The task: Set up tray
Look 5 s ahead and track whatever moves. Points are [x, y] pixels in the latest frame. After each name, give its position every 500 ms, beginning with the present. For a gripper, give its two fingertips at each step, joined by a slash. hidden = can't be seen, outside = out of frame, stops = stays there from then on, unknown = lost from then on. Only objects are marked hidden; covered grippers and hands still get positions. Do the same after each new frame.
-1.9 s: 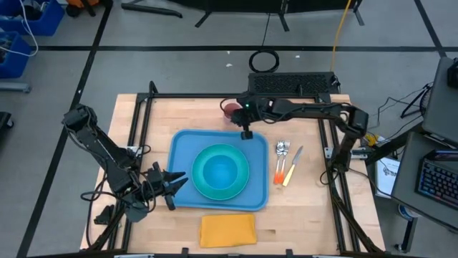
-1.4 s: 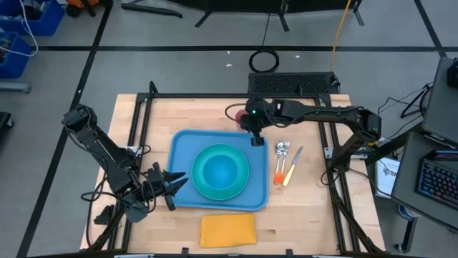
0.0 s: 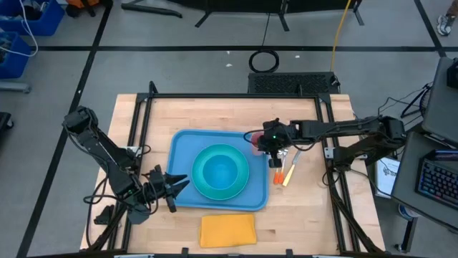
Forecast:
robot's left gripper: [188, 176]/[190, 181] [188, 176]/[190, 181] [188, 177]/[190, 182] [188, 177]/[190, 182] [188, 176]/[190, 182] [188, 177]/[190, 182] [188, 177]/[190, 182] [189, 179]/[192, 184] [200, 195]/[201, 201] [209, 218]/[209, 225] [208, 233]/[209, 240]
robot's right gripper: [258, 149]/[258, 149] [256, 150]/[256, 150] [254, 151]/[254, 151] [255, 151]/[255, 150] [254, 151]/[253, 149] [253, 152]/[253, 148] [253, 153]/[252, 144] [253, 150]/[253, 142] [253, 160]/[251, 151] [253, 161]/[251, 153] [252, 168]/[250, 159]

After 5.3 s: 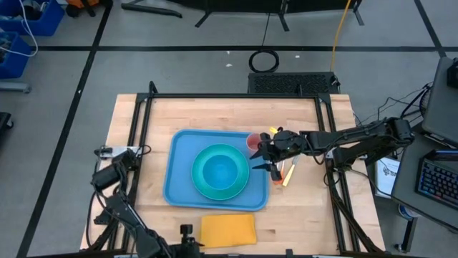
yellow cloth napkin: [228, 230] [228, 230] [230, 229] [230, 229] [230, 229] [230, 229] [229, 229] [227, 229] [225, 229] [220, 227] [215, 225]
robot's left gripper: [206, 246]/[206, 253] [205, 249]/[205, 256] [204, 249]/[205, 255] [205, 250]/[206, 257] [205, 244]/[206, 254] [206, 240]/[206, 250] [207, 238]/[208, 248] [206, 236]/[206, 237] [203, 239]/[203, 240] [195, 235]/[195, 235] [191, 232]/[191, 233]

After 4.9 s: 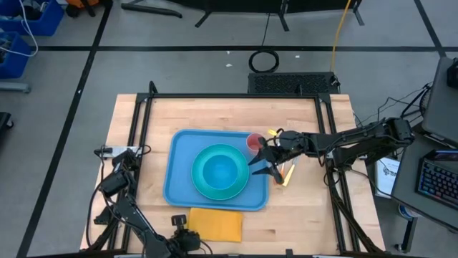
robot's left gripper: [191, 233]/[191, 233] [193, 230]/[193, 230] [193, 226]/[193, 226] [193, 217]/[193, 218] [193, 217]/[193, 217] [195, 211]/[195, 211] [202, 207]/[202, 207] [205, 205]/[205, 205] [209, 204]/[209, 204] [207, 209]/[207, 209] [212, 206]/[212, 207]
robot's right gripper: [251, 173]/[248, 165] [255, 190]/[251, 182] [251, 200]/[247, 191] [238, 219]/[234, 211] [238, 224]/[233, 217] [236, 226]/[230, 216] [220, 230]/[214, 216] [215, 225]/[210, 210] [213, 222]/[210, 206] [212, 214]/[210, 198] [212, 218]/[210, 203]

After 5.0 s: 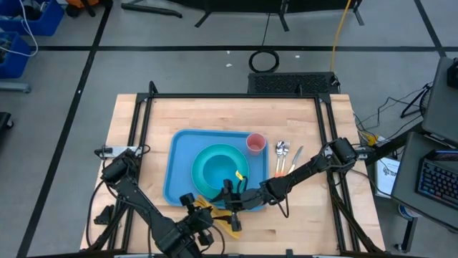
yellow cloth napkin: [218, 216] [219, 218] [220, 220] [223, 219] [224, 220] [226, 222] [231, 225] [233, 226] [233, 226] [233, 226] [227, 225]
robot's left gripper: [212, 206]/[212, 207] [213, 210]/[213, 210] [215, 210]/[215, 212] [205, 219]/[207, 222] [202, 221]/[206, 229] [206, 213]/[215, 230] [206, 216]/[212, 230] [207, 216]/[212, 228] [211, 217]/[215, 230] [214, 219]/[216, 227] [209, 224]/[209, 224]
robot's right gripper: [212, 218]/[210, 203] [212, 215]/[211, 204] [212, 214]/[212, 213] [214, 213]/[214, 213] [215, 213]/[215, 212] [216, 217]/[216, 217] [222, 227]/[222, 227] [225, 231]/[225, 231] [225, 231]/[225, 231] [224, 229]/[224, 229] [220, 225]/[220, 225]

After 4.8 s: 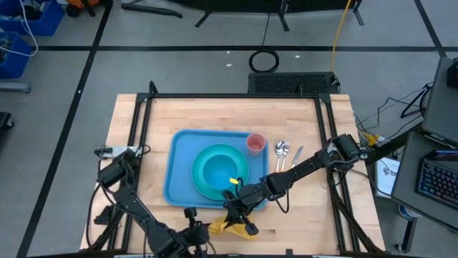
yellow cloth napkin: [232, 226] [219, 224] [207, 216] [195, 208] [185, 201] [182, 199] [184, 194] [185, 187] [183, 179] [182, 173] [185, 176]
robot's left gripper: [214, 223]/[214, 224] [203, 225]/[203, 226] [188, 219]/[188, 220] [175, 210]/[175, 211] [166, 205]/[166, 206] [166, 205]/[167, 205] [169, 202]/[170, 205] [167, 208]/[169, 212] [170, 219]/[171, 224] [174, 216]/[175, 221] [176, 217]/[178, 222]
robot's right gripper: [223, 228]/[223, 228] [216, 223]/[216, 223] [207, 213]/[207, 213] [195, 205]/[195, 205] [182, 196]/[182, 196] [179, 188]/[179, 188] [180, 181]/[179, 181] [179, 176]/[179, 176] [179, 164]/[179, 164] [177, 157]/[177, 157] [178, 168]/[178, 168]

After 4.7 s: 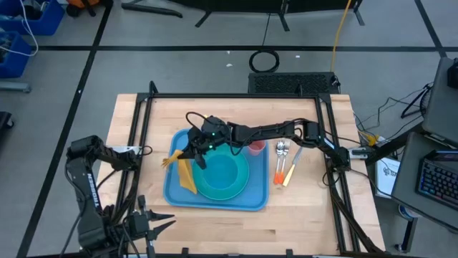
yellow cloth napkin: [182, 171] [187, 178] [192, 184] [195, 187] [192, 181] [190, 179] [192, 181] [184, 174] [178, 175] stops
robot's left gripper: [175, 216]/[176, 221] [177, 218]/[178, 223] [177, 218]/[178, 223] [177, 218]/[178, 223] [177, 216]/[178, 220] [177, 215]/[178, 220] [177, 215]/[178, 220] [179, 214]/[180, 219] [186, 207]/[187, 211] [192, 197]/[194, 201] [190, 192]/[192, 195]
robot's right gripper: [178, 158]/[178, 158] [182, 174]/[182, 174] [186, 174]/[186, 174] [199, 184]/[199, 184] [184, 168]/[184, 168] [187, 177]/[187, 177] [184, 169]/[183, 167] [181, 163]/[180, 155] [199, 197]/[189, 189] [236, 198]/[229, 187] [266, 198]/[260, 190]

